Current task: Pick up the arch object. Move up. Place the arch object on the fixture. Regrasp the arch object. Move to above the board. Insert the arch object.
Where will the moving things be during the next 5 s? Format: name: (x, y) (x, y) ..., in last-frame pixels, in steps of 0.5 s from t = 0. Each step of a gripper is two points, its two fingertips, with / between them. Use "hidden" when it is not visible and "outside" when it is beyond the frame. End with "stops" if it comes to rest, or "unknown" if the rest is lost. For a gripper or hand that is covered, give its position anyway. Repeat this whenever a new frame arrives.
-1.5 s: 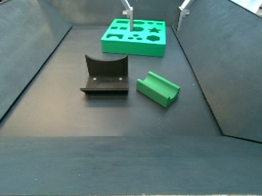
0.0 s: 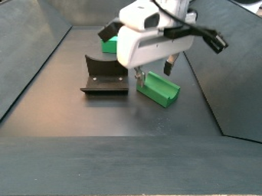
green arch block: (158, 89) (159, 90) (159, 90) (159, 91) (160, 90) (161, 83) (163, 68) (166, 48) (171, 27) (152, 29) (133, 30)
gripper: (142, 84)/(165, 74) (142, 92)/(163, 82) (145, 93)/(157, 86) (147, 93)/(156, 89) (148, 95)/(157, 90) (148, 86)/(158, 81) (149, 73)/(159, 68) (151, 55)/(162, 50) (153, 34)/(166, 30) (136, 32)/(150, 31) (125, 32)/(139, 32)

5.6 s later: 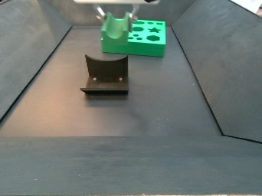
green arch block: (116, 29) (103, 20) (106, 21) (107, 33) (108, 58) (106, 69) stops
gripper: (109, 29)/(123, 29) (96, 19)/(112, 21) (97, 17)/(113, 18) (99, 31)/(114, 31) (100, 57)/(113, 56) (99, 65)/(112, 65) (91, 61)/(120, 61) (86, 41)/(118, 40) (84, 20)/(118, 18) (86, 5)/(120, 3) (85, 8)/(119, 4)

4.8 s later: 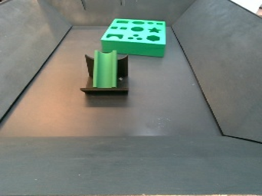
green arch block: (105, 69) (105, 69) (105, 69) (105, 69) (105, 69) (105, 69) (105, 69) (105, 67) (103, 55) (99, 30) (97, 8)
gripper: (85, 7)/(119, 4) (86, 9)/(120, 4) (85, 8)/(121, 5) (85, 6)/(122, 5) (84, 4)/(121, 3) (90, 34)/(124, 31) (93, 55)/(124, 52) (98, 66)/(116, 65) (97, 52)/(111, 51) (93, 28)/(109, 27) outside

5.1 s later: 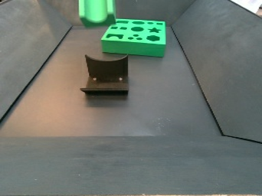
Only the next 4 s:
green arch block: (97, 3) hidden hidden hidden hidden hidden (117, 15) (113, 24) (113, 29)
gripper: outside outside outside outside outside outside (110, 13)/(120, 13) (108, 18)/(118, 18) (107, 28)/(117, 29)

